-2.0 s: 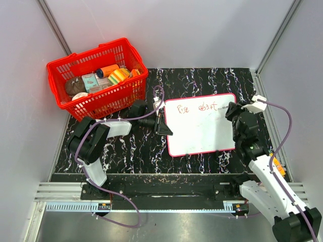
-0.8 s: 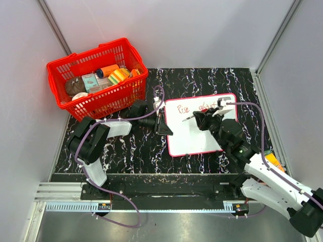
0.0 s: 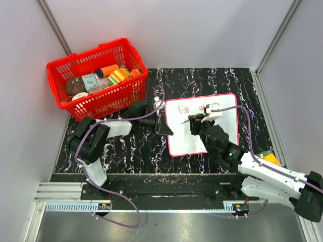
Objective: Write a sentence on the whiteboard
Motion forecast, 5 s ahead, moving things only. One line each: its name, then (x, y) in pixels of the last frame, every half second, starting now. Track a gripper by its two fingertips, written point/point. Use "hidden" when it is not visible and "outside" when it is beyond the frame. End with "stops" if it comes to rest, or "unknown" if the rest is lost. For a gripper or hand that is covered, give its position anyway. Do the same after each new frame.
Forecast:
red and white marker: (194, 118) (195, 121) (195, 122) (195, 124) (195, 125) (194, 123) (194, 120) (194, 118) (196, 118) (196, 119) (196, 121)
robot's right gripper: (191, 116)/(192, 115) (192, 119)/(193, 119) (192, 120)/(194, 120) (192, 121)/(194, 121) (192, 122)/(193, 122) (194, 120)/(195, 120) (191, 116)/(192, 116) (191, 116)/(193, 115) (194, 115)/(195, 115) (194, 119)/(195, 119) (193, 119)/(195, 119)

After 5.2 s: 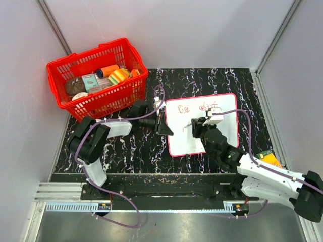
red and white marker: (196, 122) (200, 123) (199, 121) (198, 120) (198, 121) (198, 123) (200, 124) (202, 124) (204, 119) (207, 117) (211, 121)
robot's right gripper: (194, 119)/(195, 119) (198, 119)/(199, 119) (197, 119)/(199, 119) (195, 117)/(197, 117) (196, 118)/(197, 118) (196, 121)/(197, 120) (197, 122)/(198, 122) (198, 122)/(200, 122) (199, 117)/(200, 117) (205, 110)/(207, 110) (209, 119)/(211, 119)

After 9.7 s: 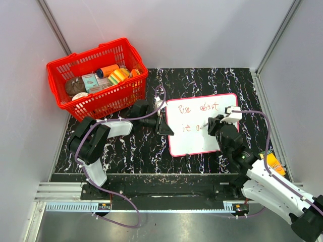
red and white marker: (212, 121) (211, 121) (212, 122) (213, 122) (212, 116) (215, 112) (215, 114) (215, 119) (216, 122) (218, 118) (218, 112)
robot's right gripper: (211, 118)/(212, 118) (209, 118)/(211, 118) (210, 119)/(211, 119) (212, 119)/(213, 120) (211, 113)/(212, 113) (213, 108)/(215, 108) (214, 111)/(215, 111) (214, 115)/(215, 116) (215, 120)/(216, 120) (216, 116)/(218, 116) (217, 108)/(218, 108)

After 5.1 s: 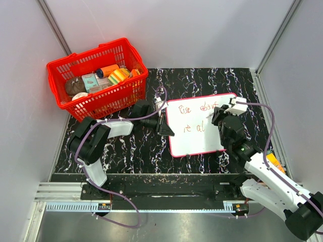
red and white marker: (219, 111) (219, 113) (219, 118) (220, 122) (221, 124) (224, 118) (225, 117) (226, 119) (213, 134) (206, 153) (204, 161)
robot's left gripper: (174, 134)/(174, 134) (174, 134)/(174, 134) (174, 134)/(174, 135) (174, 134)/(174, 135) (174, 134)/(174, 135) (174, 135)/(175, 135) (173, 134)/(175, 136) (165, 132)/(173, 139) (147, 121)/(160, 127) (128, 117)/(144, 117) (126, 118)/(142, 117)
robot's right gripper: (217, 107)/(219, 108) (217, 109)/(219, 109) (217, 114)/(219, 115) (217, 119)/(219, 119) (219, 120)/(220, 121) (225, 113)/(226, 114) (227, 112)/(228, 112) (227, 115)/(228, 115) (215, 126)/(216, 126) (208, 150)/(209, 151) (206, 150)/(212, 160)

